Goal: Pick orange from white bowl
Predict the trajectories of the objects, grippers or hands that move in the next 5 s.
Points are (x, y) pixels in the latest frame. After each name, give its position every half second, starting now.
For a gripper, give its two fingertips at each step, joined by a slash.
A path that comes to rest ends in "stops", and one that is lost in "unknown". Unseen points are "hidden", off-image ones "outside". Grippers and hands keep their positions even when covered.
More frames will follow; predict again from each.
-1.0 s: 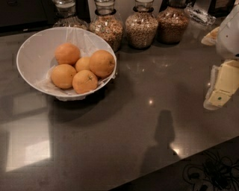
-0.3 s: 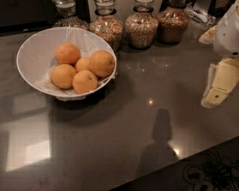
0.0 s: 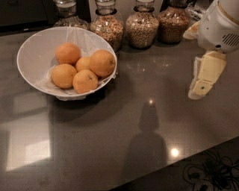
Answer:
robot gripper: (192, 96)/(184, 36) (174, 85)/(166, 31) (169, 82)/(160, 29) (156, 73)/(147, 23) (151, 70)/(142, 21) (136, 76)/(129, 26) (131, 78)/(125, 28) (127, 80)/(122, 30) (122, 80)/(118, 32) (117, 78)/(114, 34) (109, 76)/(106, 41)

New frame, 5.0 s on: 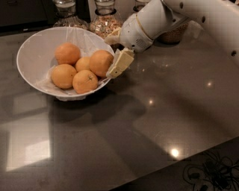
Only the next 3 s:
large orange: (102, 63) (102, 63) (102, 63) (101, 63) (101, 62) (98, 54) (95, 43)
robot gripper: (109, 76)/(106, 41) (105, 76)/(102, 45) (102, 76)/(99, 50) (100, 76)/(96, 53) (99, 76)/(96, 52) (97, 68)/(92, 43) (95, 57)/(88, 32)

